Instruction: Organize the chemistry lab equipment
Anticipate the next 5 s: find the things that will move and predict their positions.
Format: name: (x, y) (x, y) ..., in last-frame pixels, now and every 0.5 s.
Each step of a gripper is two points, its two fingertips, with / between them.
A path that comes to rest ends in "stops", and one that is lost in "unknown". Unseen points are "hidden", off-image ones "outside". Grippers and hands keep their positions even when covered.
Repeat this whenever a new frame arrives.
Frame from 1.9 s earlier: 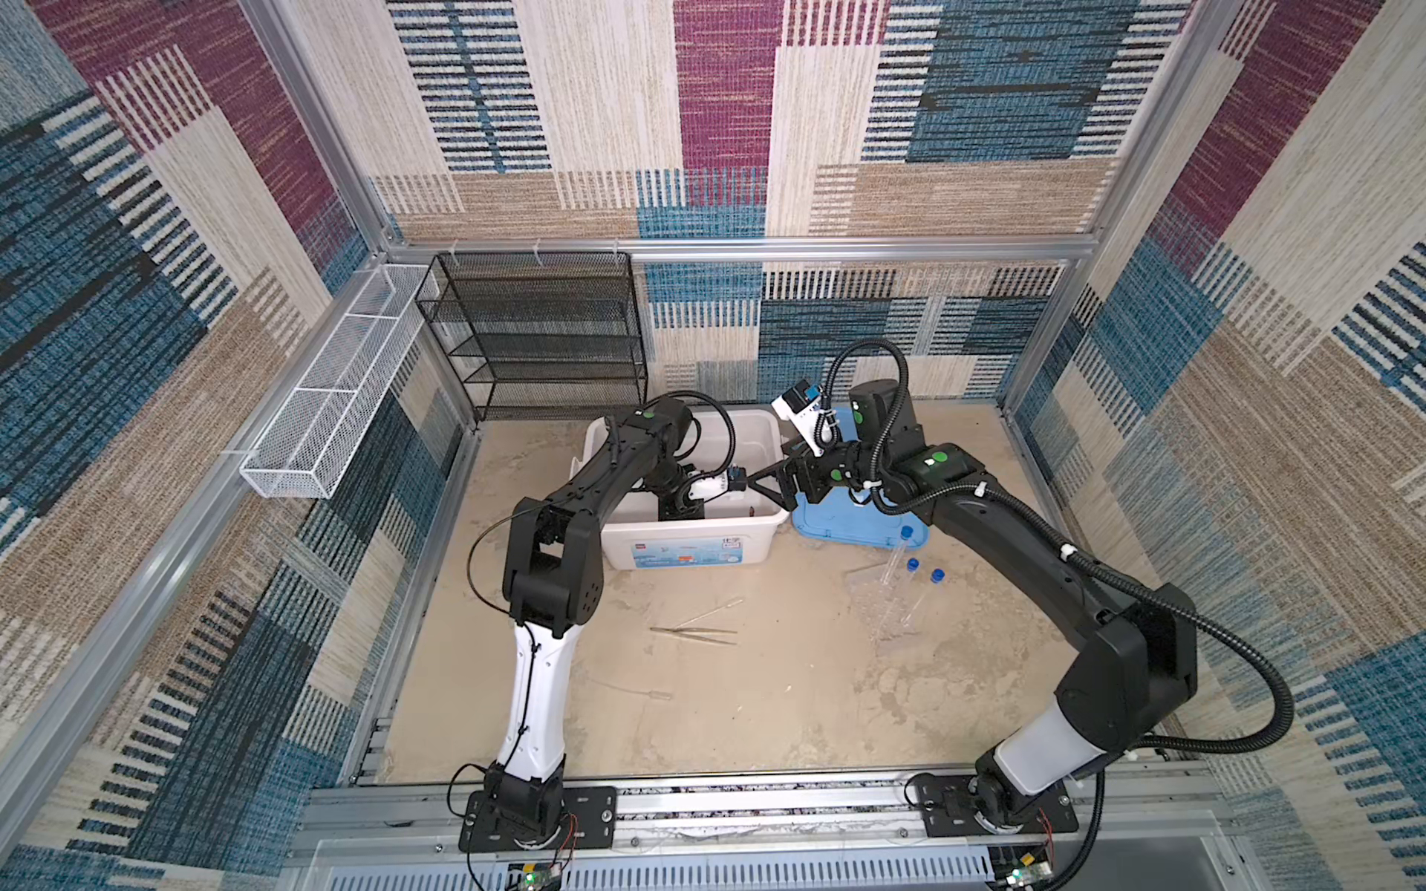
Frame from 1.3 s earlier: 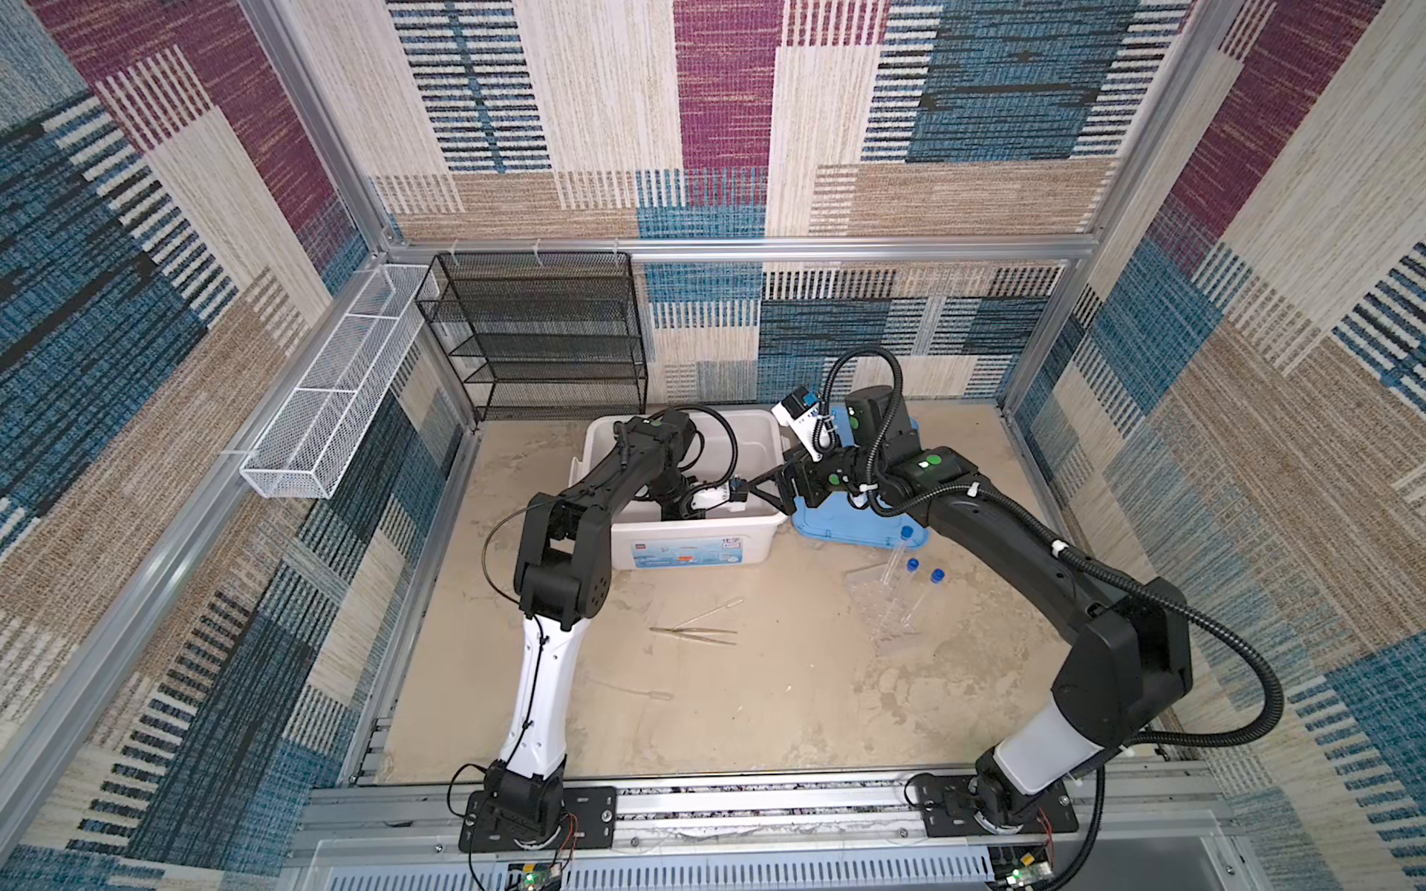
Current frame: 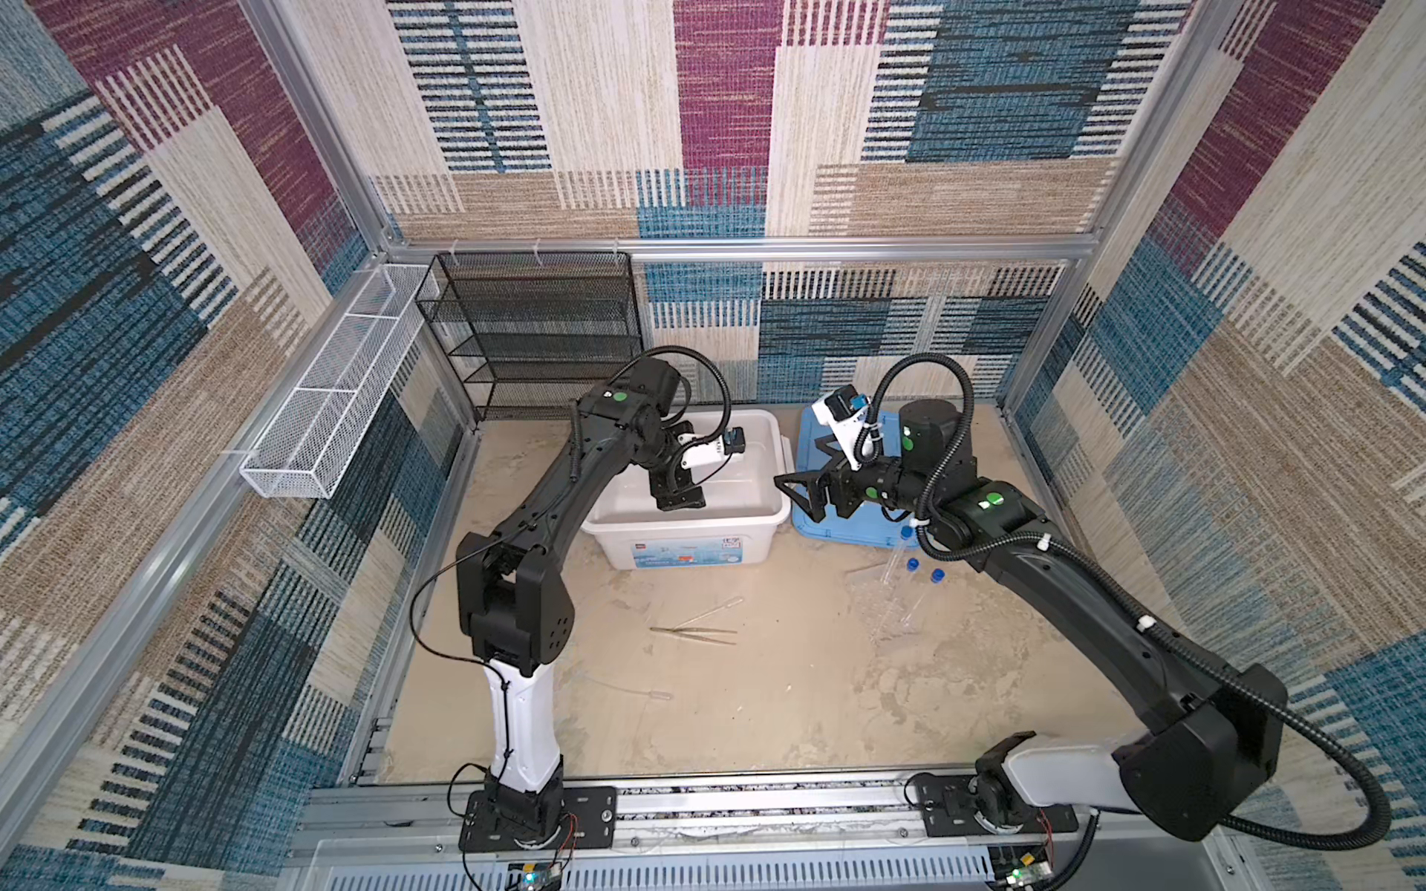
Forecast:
robot's left gripper: (697, 461)/(702, 506) (716, 452)/(729, 516) (704, 506)/(740, 560) (690, 591)/(713, 643) (687, 621)/(694, 666) (700, 630)/(702, 659) (708, 636)/(708, 655) (705, 634)/(705, 651) (701, 619)/(702, 642) (702, 627)/(703, 648) (704, 635)/(704, 643)
robot's right gripper: (776, 480)/(815, 444) (803, 504)/(845, 467) (804, 548)/(839, 504) (780, 569)/(806, 525) (774, 587)/(799, 543) (781, 593)/(808, 550) stops

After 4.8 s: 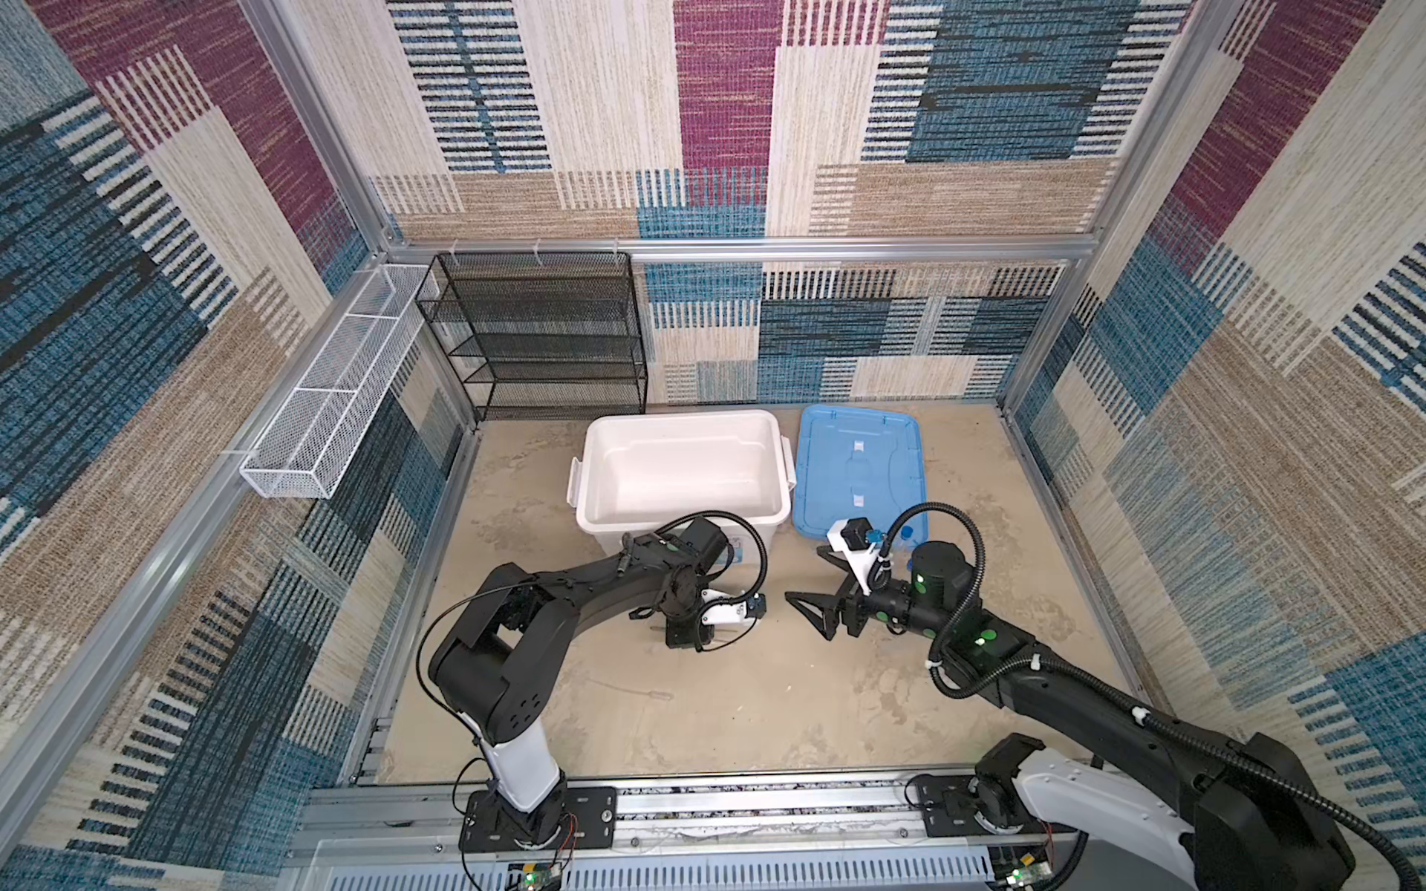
metal tweezers: (693, 633) (693, 632) (693, 625) hidden hidden hidden hidden hidden (682, 501) stops
robot's left gripper: (704, 631)/(704, 644) (703, 638)/(703, 639) (704, 628)/(704, 629) (715, 542)/(715, 543) (707, 466)/(707, 466) (704, 463)/(704, 464) (704, 472)/(704, 473) (704, 487)/(704, 488) (698, 501)/(698, 502) (694, 502)/(694, 505) (692, 501)/(691, 513)
robot's right gripper: (786, 595)/(816, 553) (786, 595)/(816, 553) (786, 594)/(816, 552) (784, 546)/(817, 505) (774, 472)/(815, 438) (765, 452)/(803, 422) (751, 458)/(784, 427) stops

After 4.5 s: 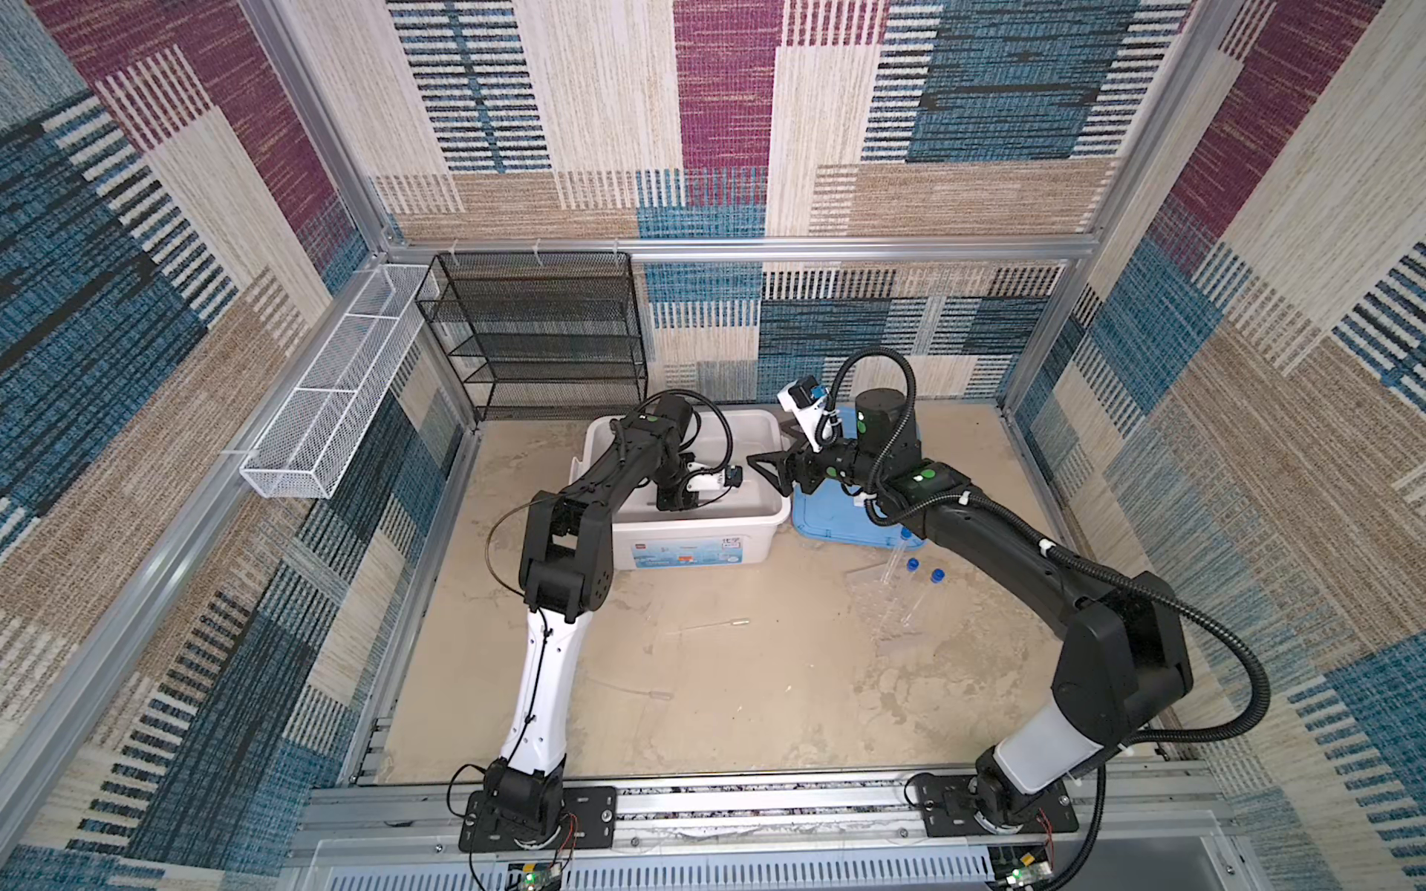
robot's left gripper: (694, 502)/(694, 505) (692, 501)/(691, 513) (691, 468)/(691, 490) (693, 426)/(700, 471) (691, 443)/(734, 485) (635, 572)/(682, 556) (630, 669)/(657, 633) (636, 722)/(650, 686) (646, 721)/(657, 691) (654, 716)/(660, 698) (645, 698)/(647, 692)
robot's right gripper: (750, 458)/(782, 427) (752, 458)/(785, 427) (757, 457)/(791, 424) (779, 466)/(816, 429) (815, 515)/(856, 479) (781, 578)/(811, 539) (750, 603)/(784, 565) (732, 599)/(766, 563) stops

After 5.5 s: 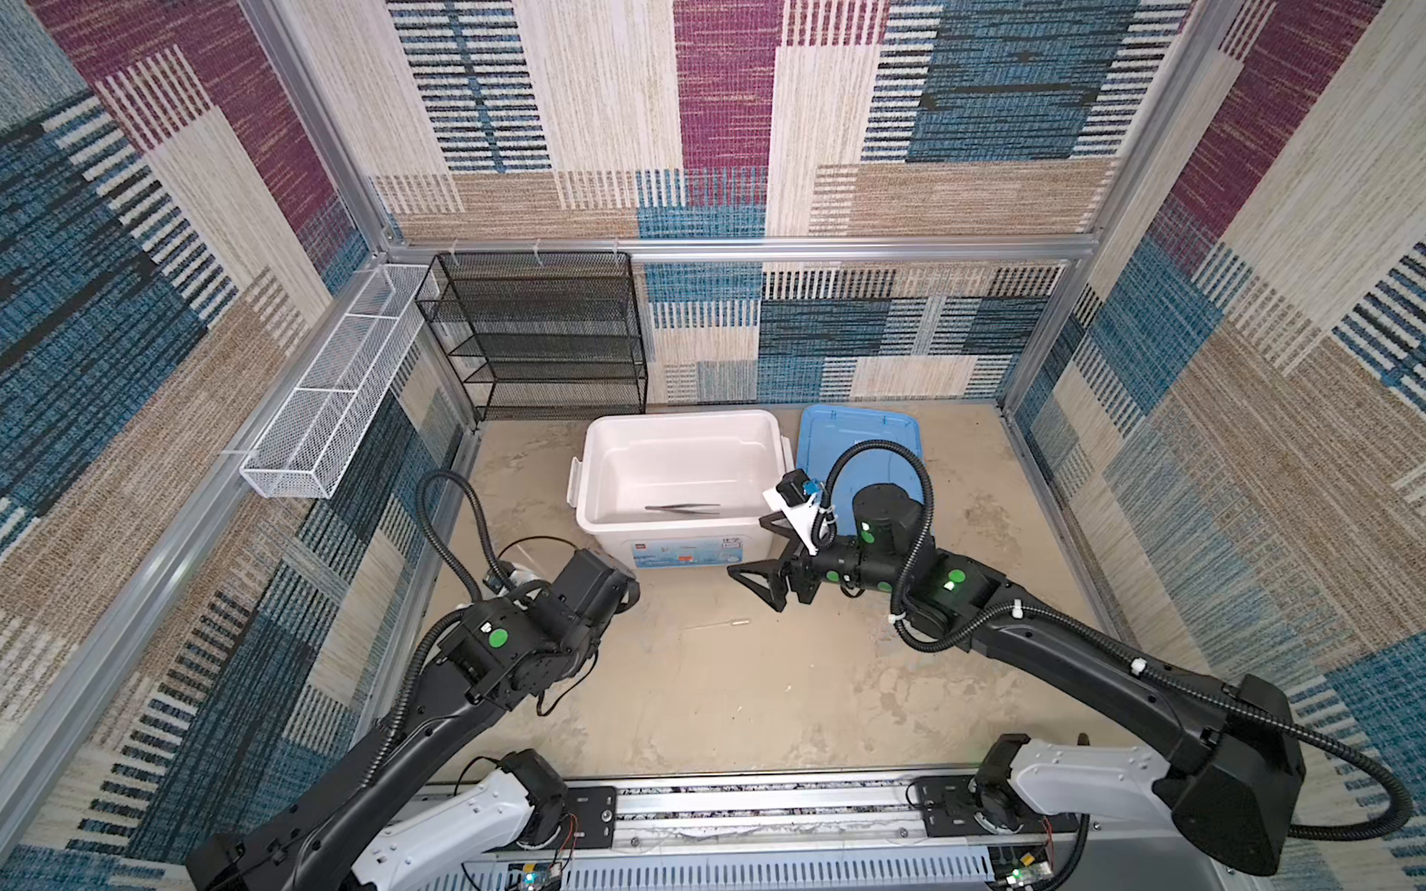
robot's left gripper: (588, 609)/(590, 607) (649, 499)/(650, 498) (729, 462)/(731, 462) (750, 464)/(751, 464) (753, 490)/(753, 490) (755, 500)/(755, 500) (760, 505)/(760, 505) (764, 512)/(764, 511) (761, 519)/(762, 518) (755, 524)/(760, 522) (751, 530)/(760, 526)
robot's right gripper: (731, 568)/(762, 522) (763, 494)/(801, 456) (791, 487)/(825, 451) (793, 464)/(833, 441) (797, 467)/(839, 448) (796, 469)/(837, 450) (796, 472)/(838, 453) (796, 473)/(838, 454) (791, 480)/(830, 459) stops

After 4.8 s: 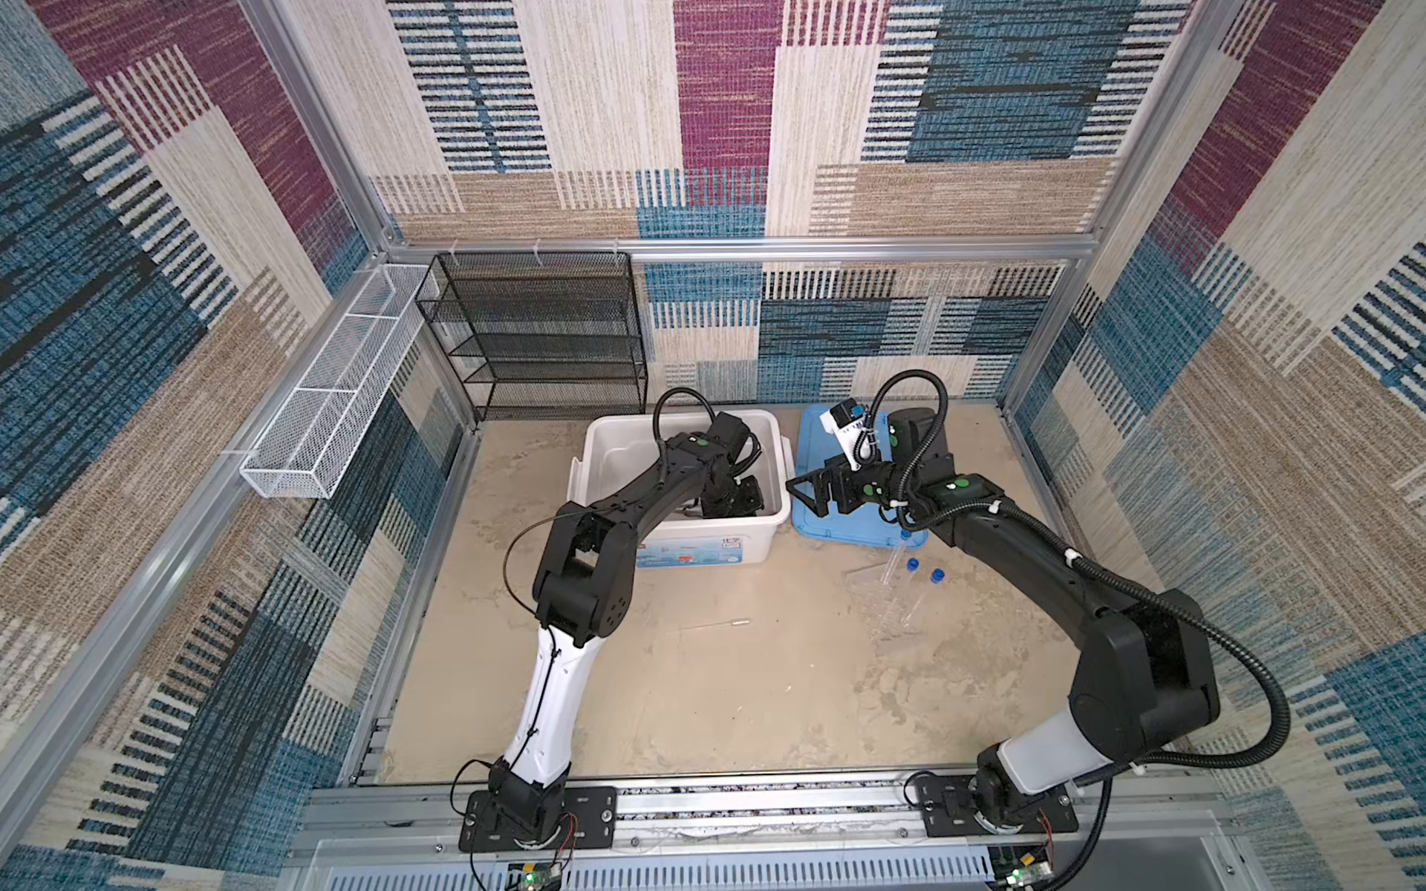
clear plastic pipette: (713, 624) (713, 624) (713, 624) hidden hidden hidden hidden hidden hidden hidden (598, 474)
robot's left gripper: (754, 528)/(760, 526) (746, 532)/(763, 525) (728, 511)/(769, 494) (676, 511)/(726, 479) (709, 625)/(727, 586) (738, 632)/(744, 615) (734, 642)/(742, 617) (734, 637)/(737, 627) (699, 652)/(700, 648) (629, 617)/(630, 616) (627, 513)/(627, 513)
robot's right gripper: (788, 485)/(825, 465) (786, 487)/(822, 468) (789, 477)/(827, 456) (796, 484)/(837, 454) (778, 534)/(819, 493) (785, 555)/(824, 514) (789, 567)/(827, 525) (791, 569)/(829, 526) (790, 566)/(828, 523) (773, 556)/(805, 511) (754, 523)/(780, 474)

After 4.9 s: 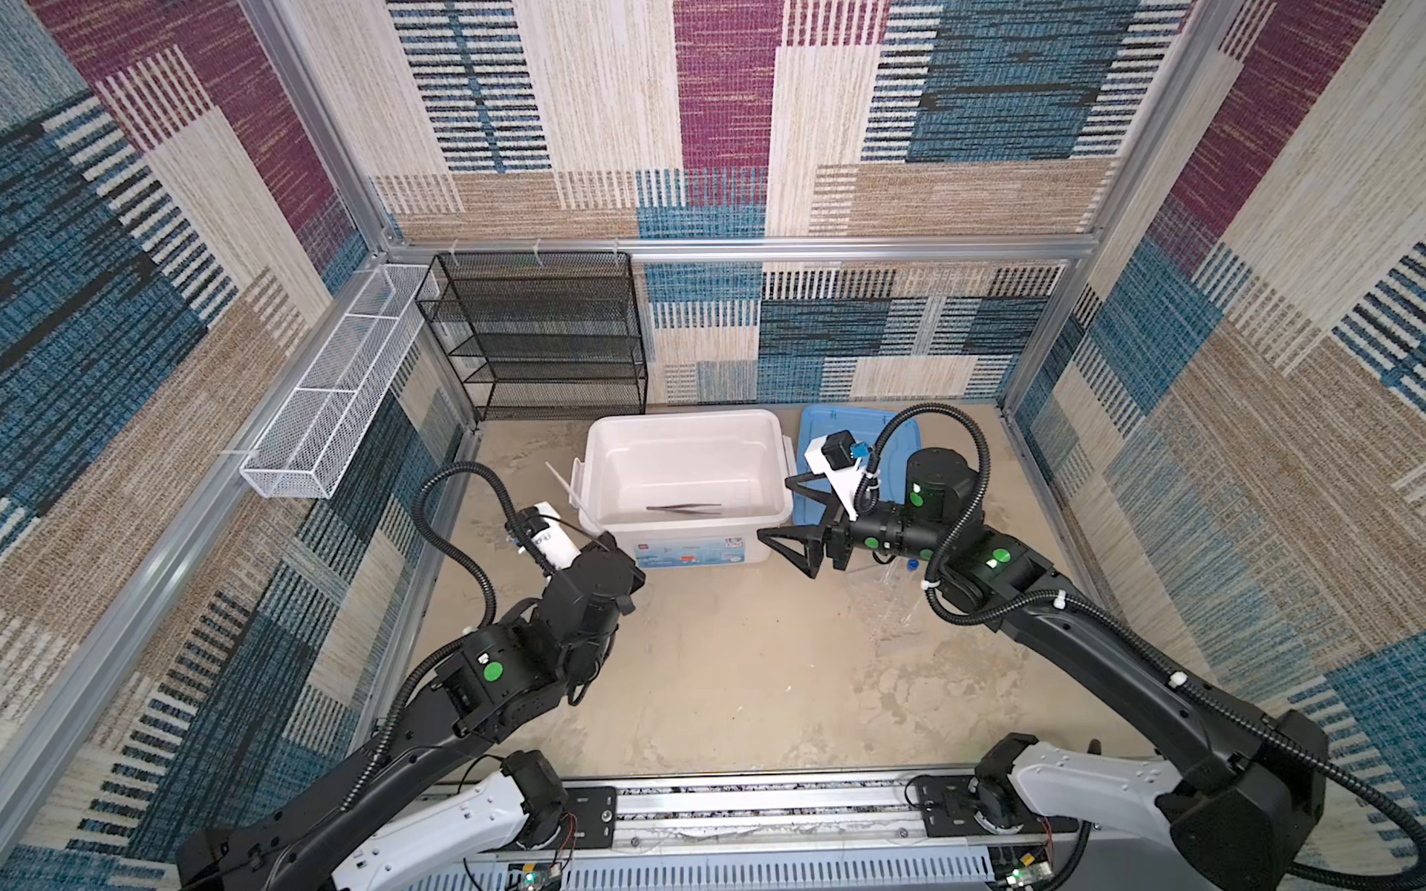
clear plastic pipette: (570, 492) (709, 403) hidden hidden hidden hidden hidden hidden hidden hidden hidden
robot's left gripper: (610, 535)/(611, 535) (711, 451)/(712, 451) (749, 454)/(750, 454) (761, 493)/(762, 492) (766, 512)/(771, 510) (758, 521)/(773, 516) (744, 517)/(776, 506) (717, 482)/(770, 468) (695, 475)/(749, 470) (719, 500)/(766, 499) (724, 511)/(770, 510)
robot's right gripper: (759, 533)/(785, 484) (771, 478)/(796, 437) (783, 455)/(823, 429) (785, 459)/(829, 434) (788, 464)/(832, 439) (787, 468)/(831, 442) (785, 470)/(829, 444) (800, 454)/(847, 427) (870, 426)/(925, 420) (913, 472)/(957, 479) (921, 489)/(941, 493)

